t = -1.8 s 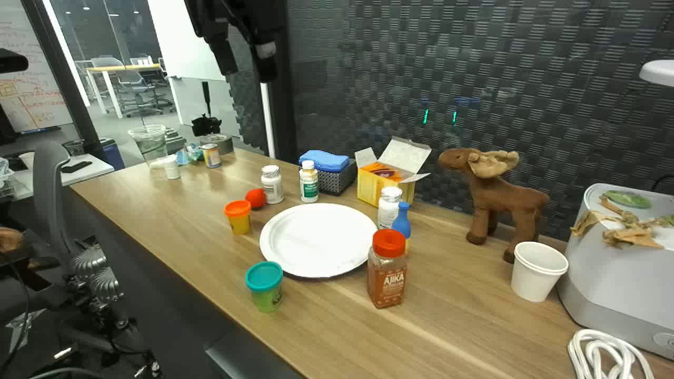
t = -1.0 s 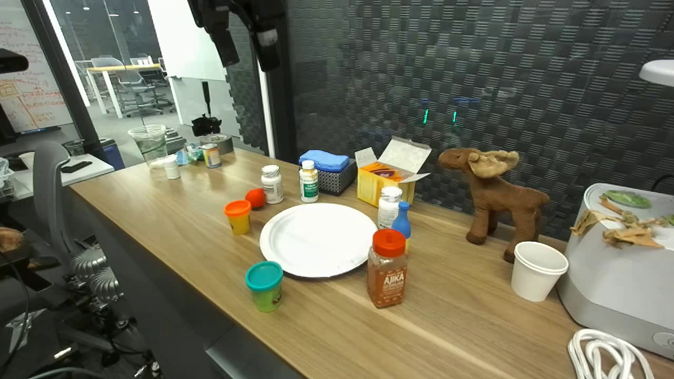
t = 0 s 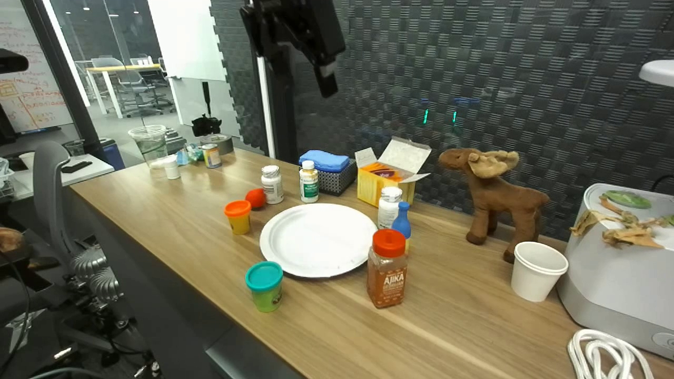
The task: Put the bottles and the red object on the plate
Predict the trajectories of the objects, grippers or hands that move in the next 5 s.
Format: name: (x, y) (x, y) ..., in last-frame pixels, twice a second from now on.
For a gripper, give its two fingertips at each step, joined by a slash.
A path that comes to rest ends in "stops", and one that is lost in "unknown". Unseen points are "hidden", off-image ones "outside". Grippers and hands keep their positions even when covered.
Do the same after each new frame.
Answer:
white pill bottle with blue label: (390, 210) (390, 210) (390, 210) (390, 210) (390, 210) (389, 200) (388, 181) (388, 162) (372, 171) (353, 186) (333, 202)
gripper: (330, 93)/(289, 87) (376, 150)/(333, 140) (390, 170)/(347, 160) (398, 196)/(356, 184) (408, 203)/(367, 191) (398, 205)/(377, 199) (397, 201)/(379, 196) (401, 154)/(381, 152) (353, 164)/(335, 159) (328, 193)/(311, 187) (335, 199)/(319, 193)

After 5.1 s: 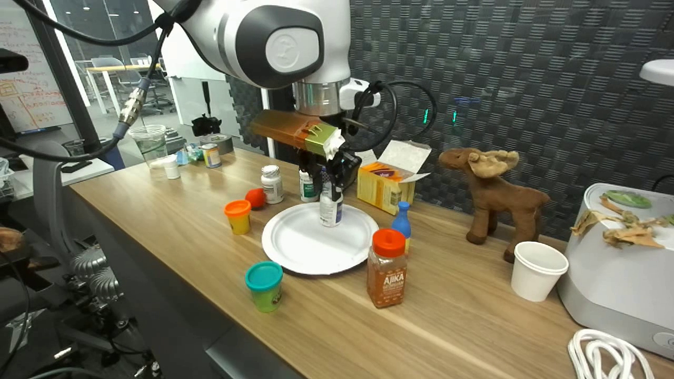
blue toy bottle: (400, 230) (400, 230) (400, 230) (400, 230) (400, 230) (403, 235) (391, 218) (351, 193) (338, 207) (343, 207) (347, 207)
gripper: (335, 199)/(319, 193) (361, 189)/(323, 178) (411, 185)/(363, 173) (415, 208)/(369, 193) (426, 222)/(382, 205) (417, 224)/(398, 216) (407, 206)/(397, 203) (357, 171)/(349, 168) (345, 189)/(337, 186) (351, 193)/(344, 190) (354, 195)/(342, 190)

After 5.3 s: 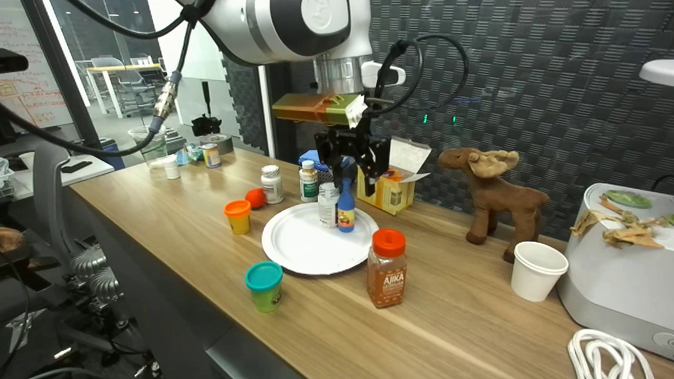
spice jar with red lid: (386, 268) (386, 268) (386, 268) (386, 268) (386, 268) (386, 268) (386, 267) (398, 245) (391, 207) (364, 198) (352, 212)
gripper: (370, 195)/(341, 188) (394, 163)/(354, 155) (401, 188)/(362, 177) (406, 231)/(368, 211) (392, 262)/(365, 226) (398, 270)/(375, 232) (400, 260)/(386, 238) (412, 243)/(396, 223) (403, 180)/(384, 169) (375, 180)/(356, 170) (362, 202)/(345, 190)

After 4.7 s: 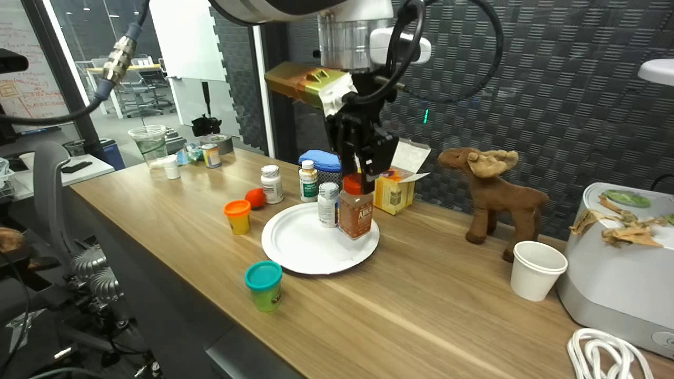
spice jar with red lid: (356, 206) (350, 217) (354, 219) (352, 220) stops
gripper: (368, 192)/(350, 181) (362, 205)/(344, 193) (366, 206)/(348, 194) (366, 210)/(347, 197) (381, 189)/(344, 168) (357, 125)/(321, 113) (322, 113)/(289, 107) (317, 150)/(285, 142) (318, 163)/(287, 154) (322, 172)/(300, 164) (321, 166)/(311, 162)

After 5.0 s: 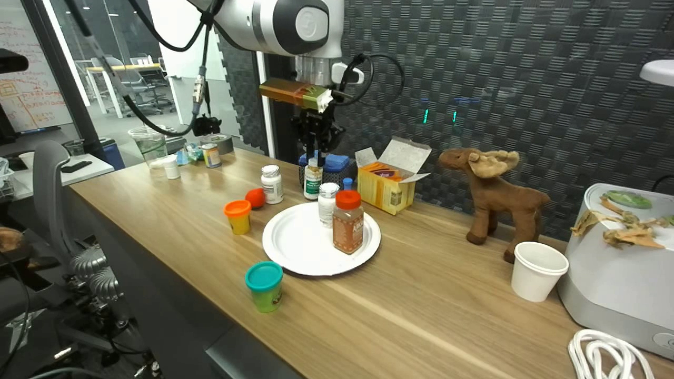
white bottle with green label: (313, 180) (316, 154) (315, 120) (303, 108) (310, 136) (310, 172) (311, 197) (319, 215) (327, 216) stops
gripper: (321, 166)/(311, 162) (326, 140)/(315, 137) (319, 79)/(308, 80) (301, 57)/(289, 59) (317, 111)/(305, 110) (314, 153)/(303, 150) (313, 178)/(303, 174) (323, 198)/(313, 193) (333, 200)/(322, 194) (337, 176)/(310, 164) (308, 140)/(278, 132)

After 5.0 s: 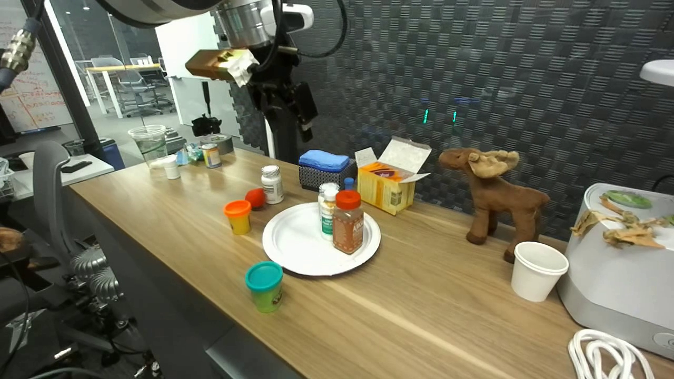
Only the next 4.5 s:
white pill bottle with grey label: (272, 184) (272, 184) (272, 184) (272, 184) (272, 184) (273, 183) (281, 171) (292, 157) (294, 172) (295, 186)
gripper: (308, 140)/(278, 132) (284, 158)/(254, 149) (286, 173)/(255, 165) (279, 180)/(248, 172) (283, 181)/(252, 174) (282, 179)/(265, 175) (291, 164)/(273, 162) (309, 144)/(290, 142) (313, 171)/(294, 167) (310, 180)/(291, 174)

